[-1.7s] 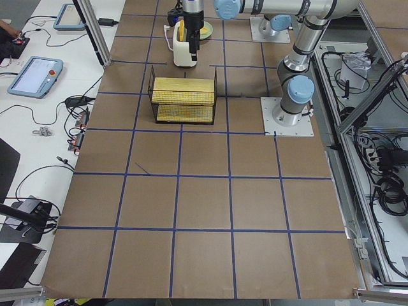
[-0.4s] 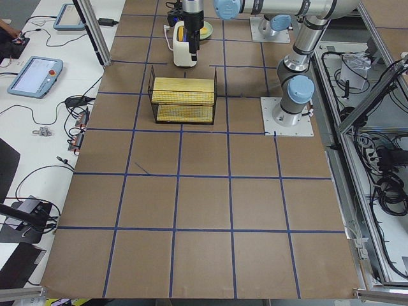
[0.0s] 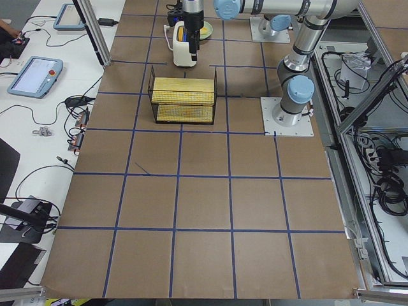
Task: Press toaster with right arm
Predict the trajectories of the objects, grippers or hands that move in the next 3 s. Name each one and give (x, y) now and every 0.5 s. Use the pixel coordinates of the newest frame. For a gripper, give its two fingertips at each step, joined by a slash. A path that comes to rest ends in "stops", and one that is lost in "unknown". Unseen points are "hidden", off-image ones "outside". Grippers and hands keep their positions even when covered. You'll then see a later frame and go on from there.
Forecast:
left gripper: (185, 39)/(187, 39) (185, 37)/(187, 37) (185, 35)/(187, 35) (185, 33)/(187, 33) stops

